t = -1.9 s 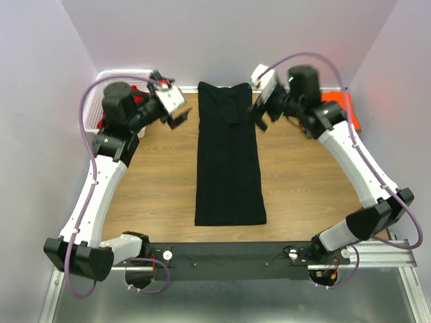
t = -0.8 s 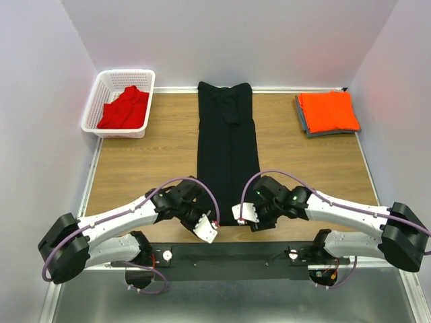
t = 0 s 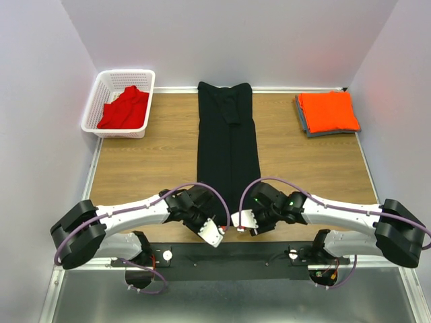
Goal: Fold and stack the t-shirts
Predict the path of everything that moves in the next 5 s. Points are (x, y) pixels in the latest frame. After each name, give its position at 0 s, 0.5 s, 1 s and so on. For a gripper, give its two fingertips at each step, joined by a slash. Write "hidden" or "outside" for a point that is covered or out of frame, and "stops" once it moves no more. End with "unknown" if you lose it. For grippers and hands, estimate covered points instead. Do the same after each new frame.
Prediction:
black t-shirt: (229, 155) (229, 155) (229, 155) (229, 154) (228, 150) (228, 145) (228, 139) (228, 135) stops
robot's left gripper: (207, 219)/(201, 227) (207, 219)/(202, 225) (204, 222)/(204, 222) (205, 214)/(205, 214) (208, 204)/(208, 204) (204, 181)/(204, 181) (203, 154)/(203, 154) (204, 135)/(204, 135) (202, 127)/(200, 135) (199, 114)/(206, 133) (215, 159)/(223, 161)
robot's right gripper: (257, 229)/(254, 218) (254, 226)/(252, 219) (254, 221)/(254, 221) (253, 212)/(253, 212) (250, 205)/(250, 205) (255, 181)/(255, 181) (255, 153)/(255, 153) (253, 135)/(253, 135) (250, 132)/(250, 125) (246, 128)/(257, 114) (233, 153)/(241, 156)

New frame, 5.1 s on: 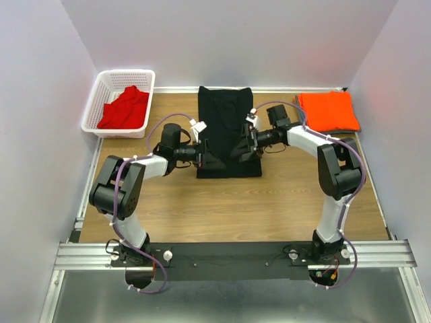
black t-shirt: (228, 133) (228, 133) (229, 134) (230, 134) (230, 134) (230, 134) (230, 133) (232, 145) (235, 166) stops
robot's left gripper: (218, 162)/(226, 163) (220, 177)/(228, 174) (210, 175)/(216, 172) (198, 140)/(208, 154) (209, 176)/(209, 183) (208, 172)/(207, 180) (207, 174)/(207, 174) (207, 162)/(207, 162) (206, 183)/(206, 183) (212, 145)/(212, 145) (214, 149)/(214, 149)
robot's right gripper: (230, 156)/(239, 161) (230, 169)/(238, 178) (238, 171)/(243, 180) (245, 152)/(253, 147) (255, 176)/(257, 170) (257, 181)/(260, 173) (259, 174)/(259, 174) (260, 161)/(260, 161) (270, 183)/(270, 183) (269, 156)/(269, 156) (265, 155)/(265, 155)

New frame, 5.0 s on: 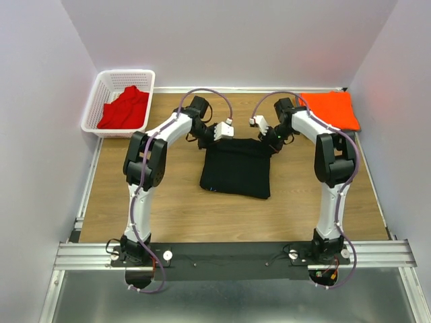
black t-shirt: (236, 168) (234, 203) (234, 203) (234, 203) (234, 203) (234, 203) (233, 201) (234, 198) stops
robot's left gripper: (214, 149)/(214, 149) (208, 181)/(207, 186) (225, 166)/(223, 176) (234, 177)/(232, 186) (234, 184)/(234, 185) (234, 182)/(234, 182) (234, 174)/(234, 174) (235, 167)/(235, 167) (233, 165)/(233, 165) (229, 149)/(229, 159) (211, 148)/(213, 159)
robot's right gripper: (265, 155)/(265, 155) (265, 184)/(266, 183) (251, 158)/(253, 157) (245, 158)/(246, 158) (242, 163)/(243, 163) (234, 179)/(236, 179) (234, 187)/(235, 187) (235, 187)/(235, 188) (235, 187)/(235, 188) (237, 178)/(240, 177) (250, 147)/(257, 142)

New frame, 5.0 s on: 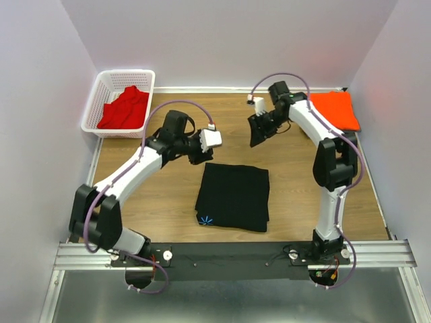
black t-shirt: (233, 197) (233, 197) (233, 197) (233, 195) (234, 185) (235, 177) (236, 174) (235, 167) (235, 166) (234, 161) (234, 160)
robot's left gripper: (211, 148)/(213, 159) (206, 154)/(209, 161) (207, 164)/(209, 169) (207, 163)/(207, 163) (204, 155)/(204, 155) (197, 137)/(202, 143) (220, 141)/(228, 146) (212, 140)/(221, 138) (222, 153)/(230, 152) (212, 159)/(222, 156) (224, 174)/(232, 175)
robot's right gripper: (250, 147)/(257, 142) (261, 169)/(267, 165) (262, 173)/(266, 170) (266, 169)/(266, 169) (267, 161)/(267, 161) (261, 140)/(272, 135) (242, 139)/(253, 141) (244, 140)/(254, 145) (238, 145)/(248, 153) (251, 143)/(259, 154) (236, 177)/(246, 187)

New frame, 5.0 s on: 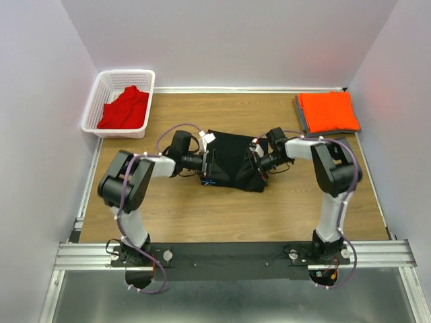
black t-shirt: (234, 160) (234, 154) (235, 154) (235, 152) (234, 150) (234, 150) (234, 150) (234, 150) (236, 150) (238, 151) (240, 151)
robot's left gripper: (221, 177)/(229, 176) (212, 171)/(220, 169) (219, 177)/(227, 177) (211, 169)/(220, 169) (244, 128)/(252, 151) (261, 166)/(261, 175) (261, 169)/(261, 179) (263, 174)/(263, 174) (265, 167)/(265, 167) (270, 158)/(270, 158) (271, 158)/(271, 158)
robot's right gripper: (237, 179)/(246, 190) (247, 169)/(254, 180) (245, 169)/(254, 178) (246, 163)/(256, 170) (273, 137)/(286, 142) (282, 144)/(296, 153) (281, 145)/(295, 154) (278, 150)/(290, 161) (267, 148)/(275, 160) (263, 144)/(271, 157) (258, 139)/(263, 150)

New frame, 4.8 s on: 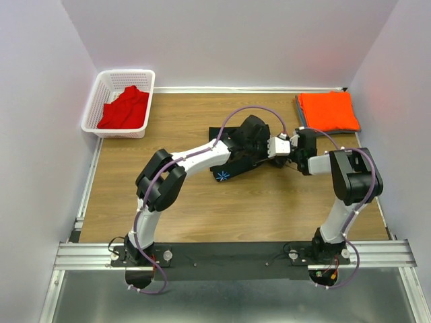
black t-shirt: (240, 151) (240, 151) (239, 151) (251, 141) (270, 125) (284, 116) (295, 112) (307, 104) (312, 99) (319, 98) (324, 100)
robot's left gripper: (271, 158)/(271, 158) (269, 161)/(269, 161) (269, 160)/(269, 160) (259, 143)/(262, 157) (224, 129)/(235, 148) (213, 128)/(226, 146) (211, 128)/(225, 145) stops
robot's right gripper: (259, 147)/(264, 157) (257, 134)/(262, 146) (256, 135)/(260, 144) (260, 129)/(260, 129) (279, 104)/(279, 104) (292, 92)/(292, 92) (300, 85)/(300, 85) (306, 76)/(306, 76) (310, 70)/(310, 70) (323, 72)/(323, 72) (331, 74)/(331, 74)

